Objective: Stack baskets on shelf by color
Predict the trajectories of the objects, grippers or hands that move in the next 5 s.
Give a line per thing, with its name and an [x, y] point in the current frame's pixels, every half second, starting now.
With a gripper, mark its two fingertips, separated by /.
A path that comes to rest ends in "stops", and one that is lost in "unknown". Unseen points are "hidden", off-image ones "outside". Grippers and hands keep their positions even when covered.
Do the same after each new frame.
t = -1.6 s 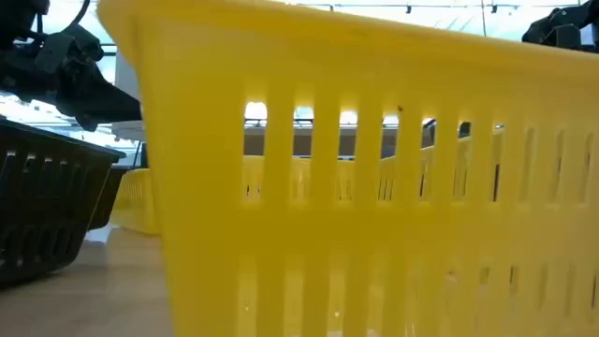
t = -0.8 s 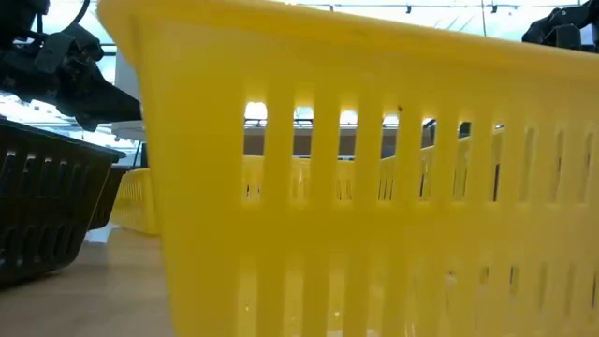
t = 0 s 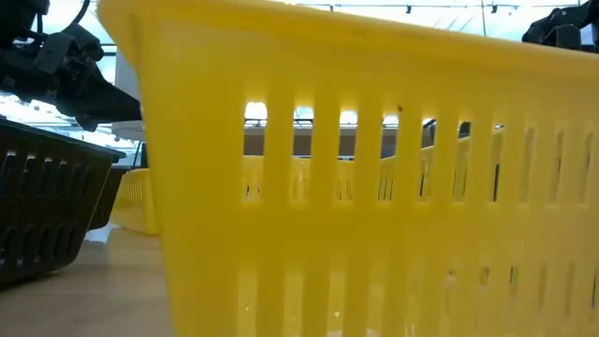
left gripper: [170, 118]/[167, 122] [171, 114]/[167, 118] [172, 109]/[168, 115] [172, 99]/[168, 108] stops
right gripper: [459, 126]/[466, 129] [459, 126]/[466, 129] [459, 126]/[466, 129] [459, 65]/[464, 78] outside outside outside [477, 93]/[519, 95] [509, 122]/[558, 122] [520, 139]/[572, 139] [531, 147]/[582, 147]

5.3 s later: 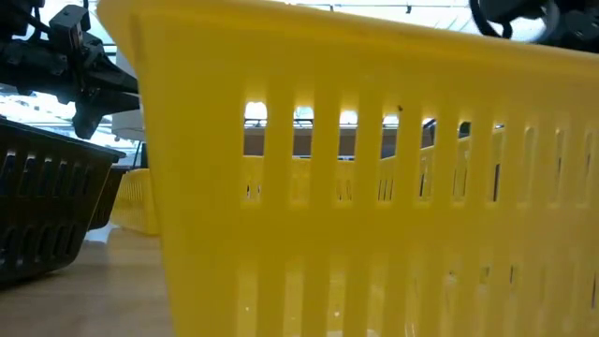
yellow slotted plastic basket: [370, 178] [370, 178] [370, 178] [362, 178] [354, 178] [346, 178] [337, 177] [328, 176] stops
translucent gray plastic bin: hidden hidden hidden hidden hidden hidden hidden hidden hidden [552, 84] [545, 74]
right gripper: [533, 150]/[585, 150] [533, 154]/[585, 154] [533, 154]/[585, 154] [535, 154]/[580, 154] [537, 154]/[575, 154] [539, 154]/[570, 154] [543, 152]/[566, 152] [548, 150]/[562, 150] [544, 140]/[556, 140] [529, 116]/[541, 116] [501, 92]/[513, 92]

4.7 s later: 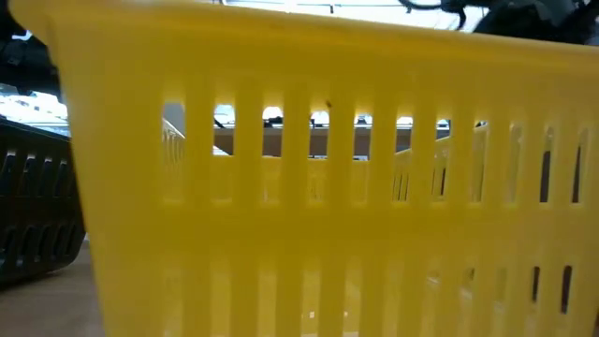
translucent gray plastic bin: [552, 84] [541, 67] [529, 49] [520, 34] [512, 23] [499, 19] [511, 30] [529, 56] [547, 89] [562, 126] [562, 126]
right gripper: [519, 103]/[532, 103] [488, 85]/[500, 85] [457, 68]/[469, 68] [441, 57]/[453, 57] [434, 51]/[446, 51] [427, 47]/[439, 47] [430, 62]/[442, 62] [440, 84]/[453, 84] [451, 106]/[470, 106] [455, 114]/[494, 114] [436, 102]/[483, 102]

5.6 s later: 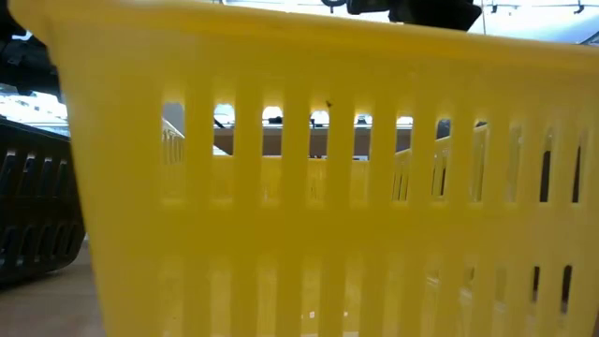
translucent gray plastic bin: [562, 126] [562, 126] [562, 126] [562, 126] [562, 126] [559, 126] [537, 124] [514, 115] [496, 103] [502, 78] [508, 52]
right gripper: [412, 94]/[459, 94] [402, 122]/[445, 122] [430, 128]/[475, 128] [438, 139]/[485, 139] [446, 143]/[489, 143] [449, 145]/[486, 145] [438, 134]/[461, 134] [427, 114]/[442, 114] [421, 94]/[433, 94] [445, 76]/[457, 76] [468, 59]/[480, 59]

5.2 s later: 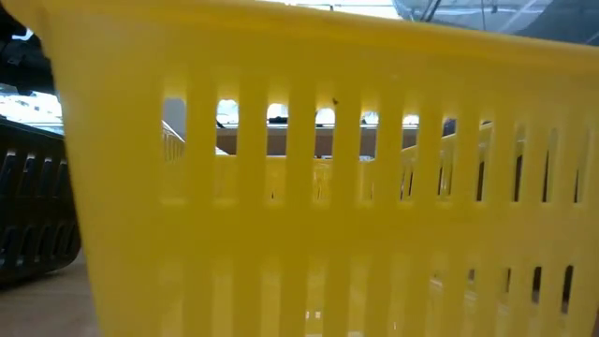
translucent gray plastic bin: [510, 42] [530, 42] [548, 57] [548, 68] [544, 78] [543, 80] [543, 80] [544, 80] [547, 80] [550, 80] [555, 81]
right gripper: [477, 51]/[490, 51] outside outside outside [543, 80]/[557, 80] [543, 80]/[557, 80] [543, 80]/[557, 80] [539, 80]/[555, 80] [530, 80]/[550, 80] [520, 80]/[546, 80] [498, 81]/[529, 81]

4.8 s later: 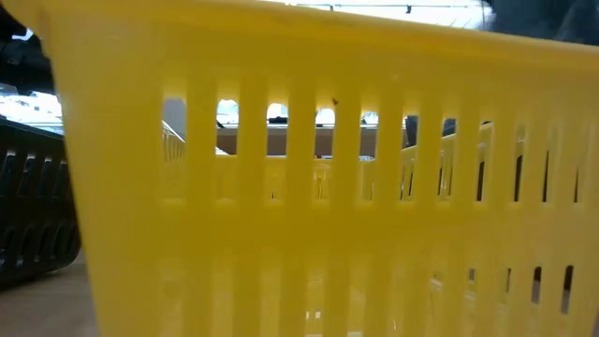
translucent gray plastic bin: [552, 80] [559, 84] [566, 89] [565, 88] [562, 84] [557, 75] [539, 57] [521, 39] [510, 28] hidden hidden
right gripper: [515, 80]/[543, 80] [473, 84]/[508, 84] [431, 89]/[473, 89] [432, 120]/[474, 120] [440, 136]/[482, 136] [440, 136]/[482, 136] [431, 123]/[471, 125] [422, 111]/[460, 114] [410, 105]/[448, 110] [395, 110]/[434, 114] [379, 114]/[420, 119]

